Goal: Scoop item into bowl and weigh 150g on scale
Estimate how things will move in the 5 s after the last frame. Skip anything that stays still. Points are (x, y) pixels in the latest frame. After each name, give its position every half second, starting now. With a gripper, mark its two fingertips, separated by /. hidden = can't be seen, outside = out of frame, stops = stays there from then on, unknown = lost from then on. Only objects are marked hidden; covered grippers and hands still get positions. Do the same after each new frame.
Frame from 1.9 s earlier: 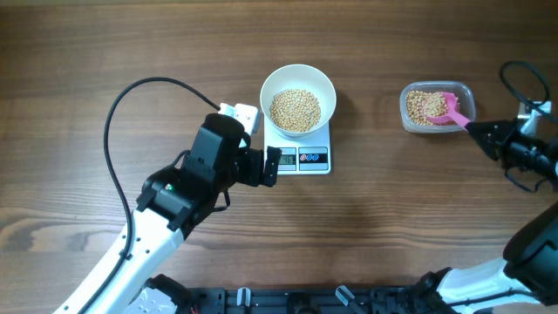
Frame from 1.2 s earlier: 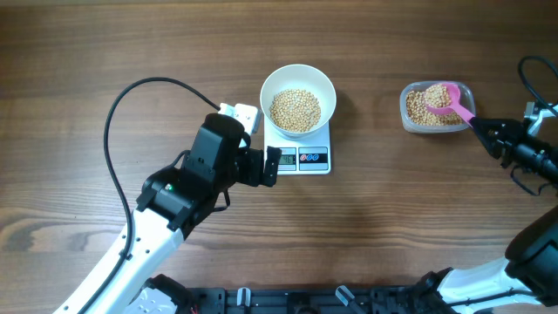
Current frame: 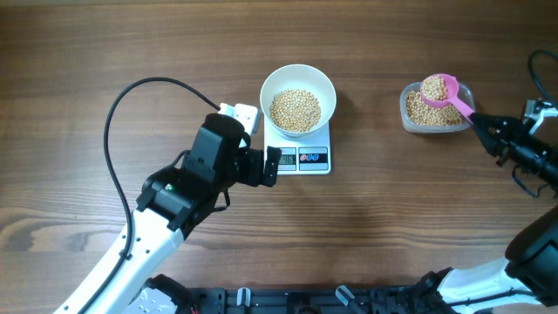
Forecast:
pink plastic scoop: (445, 93) (405, 85) (348, 96) (318, 71) (311, 80) (318, 77) (311, 81) (306, 83) (306, 80) (301, 82) (341, 62)
robot's right gripper: (471, 117)/(471, 117) (434, 108)/(434, 108) (380, 109)/(380, 109) (347, 84)/(347, 84) (338, 95)/(339, 95) (344, 88)/(344, 88) (324, 99)/(324, 99) (323, 99)/(323, 99) (332, 91)/(333, 91) (327, 97)/(327, 96) (352, 80)/(352, 80)

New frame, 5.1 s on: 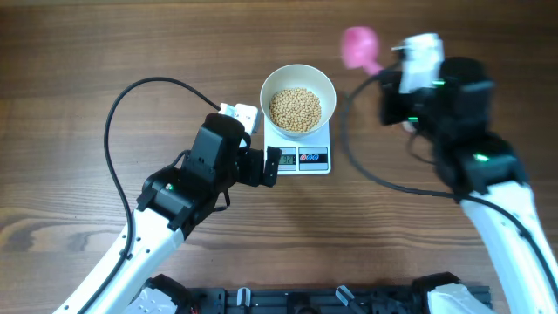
pink plastic scoop: (363, 51) (471, 72) (454, 101) (461, 110) (457, 105) (458, 102) (458, 101) hidden hidden (430, 106) (433, 110)
robot's right gripper: (385, 74)/(385, 74) (481, 92)/(482, 92) (462, 115)/(462, 115) (480, 117)/(480, 117) (475, 114)/(475, 114) (467, 117)/(467, 117) (470, 113)/(470, 113) (454, 116)/(454, 116) (437, 117)/(437, 117) (428, 122)/(428, 122) (437, 122)/(438, 122)

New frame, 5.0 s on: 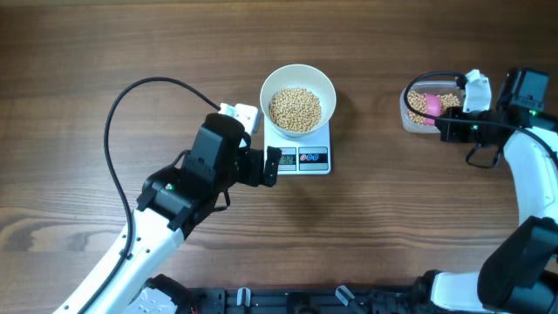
pink plastic scoop: (433, 110) (436, 111) (434, 110) (432, 110) (433, 108) (440, 106) (452, 105) (448, 101) (445, 96) (397, 89) (338, 82)
robot's right gripper: (437, 122)/(438, 122) (441, 123)/(441, 123) (448, 124)/(448, 124) (443, 124)/(443, 125) (452, 124)/(452, 124) (469, 126)/(469, 126) (474, 127)/(474, 127) (471, 123)/(471, 123) (471, 118)/(471, 119) (422, 111)/(422, 111) (369, 89)/(369, 89)

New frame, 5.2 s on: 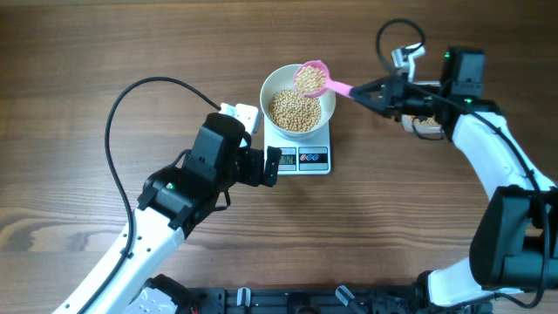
pink plastic scoop: (318, 80) (315, 83) (310, 79) (310, 87) (310, 88) (310, 89) (309, 87) (306, 85) stops
robot's right gripper: (350, 93)/(350, 93) (342, 94)/(342, 94) (333, 94)/(334, 94) (333, 100)/(333, 100) (333, 99)/(333, 99) (333, 101)/(334, 101) (334, 98)/(334, 98) (336, 94)/(336, 94) (330, 96)/(330, 96) (331, 95)/(331, 95) (326, 95)/(327, 95)

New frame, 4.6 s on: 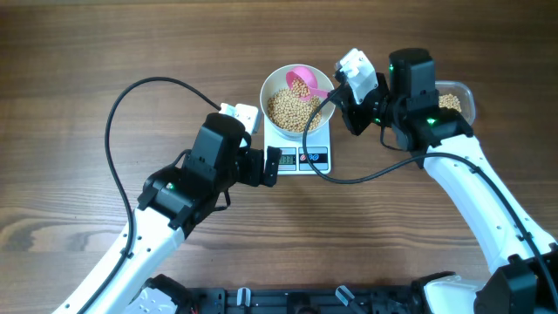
pink plastic scoop: (306, 83) (303, 82) (305, 81) (302, 84) (298, 87) (299, 84) (301, 80) (347, 55) (412, 39) (463, 78) (452, 99)
robot's right gripper: (332, 95)/(332, 95) (327, 95)/(328, 95) (329, 91)/(329, 91) (333, 95)/(333, 95) (319, 102)/(319, 102) (323, 97)/(323, 97) (323, 91)/(324, 91) (326, 79)/(326, 79) (441, 56)/(441, 56) (485, 98)/(485, 98) (467, 109)/(467, 109)

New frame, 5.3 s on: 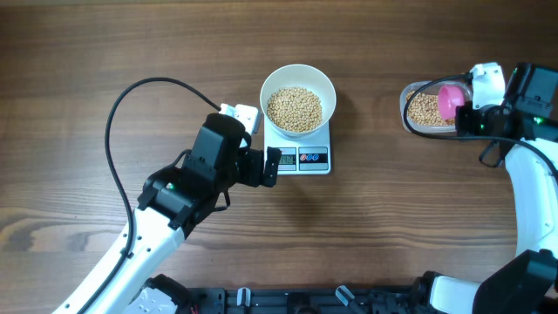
pink plastic scoop: (452, 104) (441, 106) (434, 107) (434, 106) (444, 102) (451, 99) (426, 85) (360, 72) (325, 80) (307, 84) (304, 85)
robot's right gripper: (465, 113)/(465, 113) (456, 119)/(457, 119) (443, 118)/(443, 118) (443, 116)/(444, 116) (468, 117)/(468, 117) (475, 117)/(475, 117) (467, 106)/(467, 106) (381, 91)/(381, 91) (338, 96)/(338, 96) (331, 95)/(331, 95) (330, 95)/(330, 95)

